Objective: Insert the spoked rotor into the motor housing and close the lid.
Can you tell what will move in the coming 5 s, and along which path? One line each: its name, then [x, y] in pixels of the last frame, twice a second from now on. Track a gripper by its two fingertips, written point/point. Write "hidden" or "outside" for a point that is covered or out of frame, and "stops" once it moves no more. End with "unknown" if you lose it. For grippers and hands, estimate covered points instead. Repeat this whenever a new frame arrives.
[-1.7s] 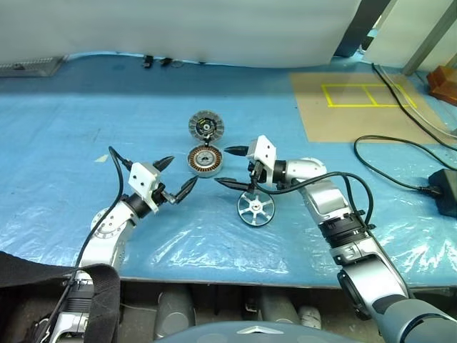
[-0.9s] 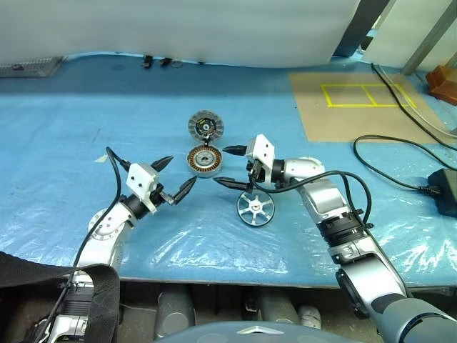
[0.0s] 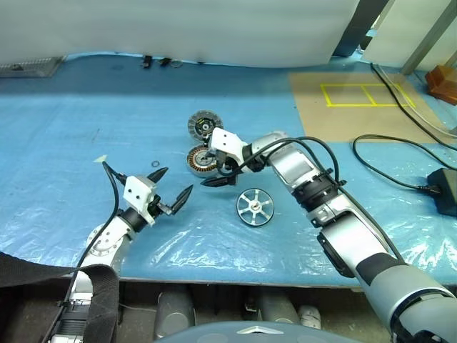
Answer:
motor housing with copper coils: [205, 161] [205, 161] [205, 161] [204, 170] [204, 188] [204, 193] stops
round metal motor lid: [206, 126] [206, 126] [206, 126] [203, 135] [198, 151] [197, 155] stops
left gripper: [169, 167]/[193, 184] [166, 170]/[192, 186] [164, 171]/[190, 188] [162, 168]/[189, 184] [161, 166]/[189, 183] [149, 163]/[177, 176] [134, 159]/[162, 167] [136, 154]/[165, 158] [140, 160]/[169, 163] [139, 162]/[166, 165] [142, 163]/[164, 165]
right gripper: [205, 155]/[200, 184] [202, 155]/[200, 184] [200, 157]/[201, 183] [206, 169]/[209, 186] [207, 187]/[210, 207] [218, 167]/[215, 190] [231, 136]/[221, 162] [237, 145]/[227, 162] [242, 144]/[231, 160] stops

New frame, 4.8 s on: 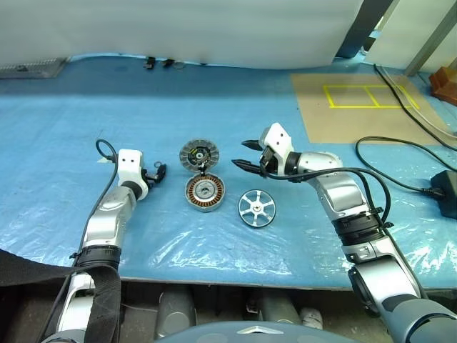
small dark ring washer: [156, 164] hidden hidden hidden hidden [198, 182] [203, 187] stops
left gripper: [141, 162]/[166, 164] [145, 165]/[163, 167] [149, 168]/[160, 169] [159, 171]/[166, 173] [180, 174]/[184, 178] [196, 179]/[199, 185] [201, 184]/[204, 189] [203, 184]/[206, 189] stops
right gripper: [241, 143]/[231, 161] [241, 143]/[231, 161] [240, 142]/[230, 160] [239, 145]/[230, 163] [238, 157]/[231, 176] [237, 166]/[232, 185] [235, 169]/[231, 188] stops

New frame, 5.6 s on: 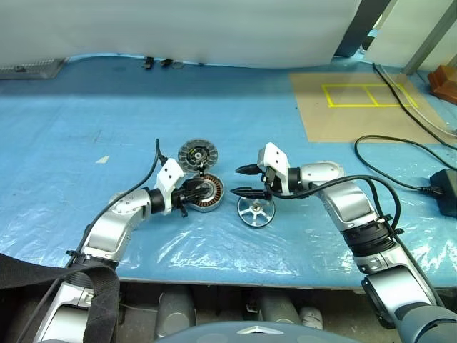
left gripper: [205, 180]/[210, 189] [204, 176]/[213, 187] [208, 175]/[212, 181] [206, 179]/[208, 182] [204, 180]/[206, 184] [207, 176]/[210, 179] [209, 183]/[211, 186] [207, 182]/[209, 186] [206, 185]/[209, 188] [202, 184]/[204, 187] [197, 187]/[199, 190]

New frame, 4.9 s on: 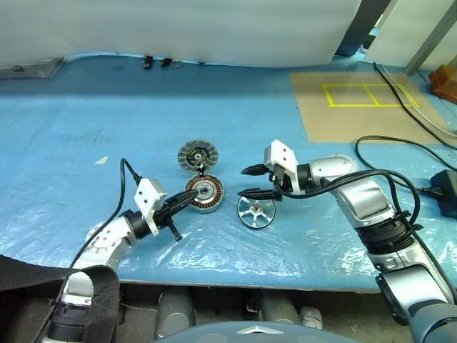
spoked rotor: [256, 208] [256, 208] [256, 208] [256, 208] [256, 208] [256, 208] [256, 208] [256, 208] [255, 207] [254, 205] [218, 180]
left gripper: [196, 190]/[198, 193] [204, 177]/[206, 179] [204, 180]/[207, 183] [205, 183]/[208, 187] [206, 181]/[208, 185] [200, 179]/[202, 182] [191, 189]/[193, 192] [194, 190]/[195, 193] [195, 190]/[196, 193] [194, 189]/[196, 191] [182, 187]/[184, 190]
right gripper: [241, 172]/[238, 193] [232, 162]/[227, 182] [233, 162]/[228, 182] [234, 162]/[228, 182] [234, 161]/[228, 181] [238, 168]/[233, 188] [252, 197]/[254, 221] [254, 198]/[255, 222] [253, 198]/[257, 221] [254, 195]/[258, 209] [220, 170]/[222, 185]

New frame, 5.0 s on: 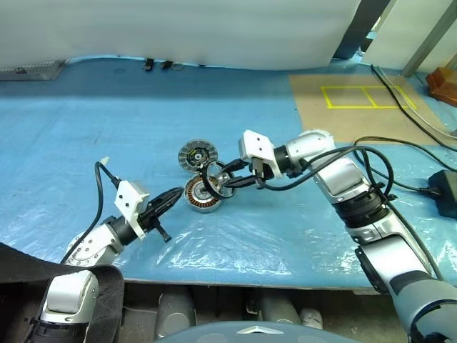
motor housing with copper coils: [204, 193] [204, 193] [204, 193] [204, 193] [204, 193] [204, 193] [204, 193] [204, 193] [209, 192] [212, 193] [214, 194]
round metal motor lid: [198, 156] [198, 156] [198, 156] [198, 156] [198, 156] [198, 156] [198, 156] [198, 156] [203, 155] [210, 156] [214, 183]
spoked rotor: [218, 180] [210, 186] [203, 183] [202, 186] [202, 189] [203, 191] [204, 191] [204, 191] [209, 190] [212, 190] hidden
left gripper: [182, 187]/[184, 190] [184, 184]/[186, 186] [184, 186]/[186, 189] [181, 190]/[183, 193] [180, 187]/[182, 190] [179, 188]/[181, 191] [171, 180]/[173, 182] [169, 148]/[171, 150] [191, 133]/[192, 136] [215, 136]/[216, 139] [225, 170]/[226, 174]
right gripper: [220, 170]/[222, 185] [211, 177]/[213, 189] [202, 172]/[204, 186] [201, 176]/[203, 190] [203, 179]/[204, 194] [196, 171]/[197, 179] [198, 183]/[199, 186] [205, 182]/[204, 185] [220, 189]/[219, 192] [227, 190]/[227, 193] [244, 186]/[244, 188]

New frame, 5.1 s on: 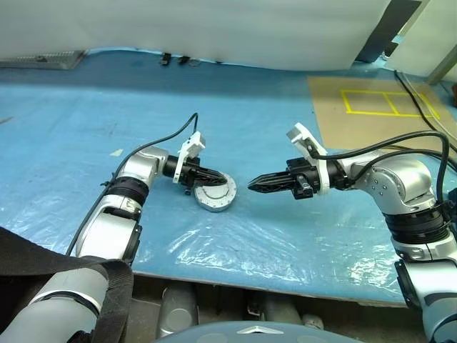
motor housing with copper coils: [215, 194] [213, 194] [209, 194] [208, 194] [207, 194] [205, 194] [205, 193] [205, 192] [205, 193] [203, 193] [197, 193]
round metal motor lid: [215, 190] [214, 189] [209, 189] [208, 189] [206, 189] [204, 189] [206, 189] [206, 188] [205, 189] [203, 189] [197, 189]
left gripper: [226, 179]/[227, 182] [223, 169]/[224, 173] [189, 194]/[191, 197] [176, 191]/[177, 194] [172, 189]/[174, 191] [174, 185]/[176, 187] [193, 172]/[195, 175] [208, 181]/[211, 184] [201, 179]/[202, 183] [199, 177]/[200, 181] [193, 173]/[195, 177]
right gripper: [248, 184]/[248, 187] [223, 152]/[223, 155] [209, 158]/[199, 180] [206, 170]/[200, 197] [203, 172]/[198, 198] [199, 175]/[196, 199] [199, 175]/[196, 199] [203, 169]/[193, 197] [214, 162]/[203, 183] [219, 186]/[208, 194] [213, 184]/[206, 188]

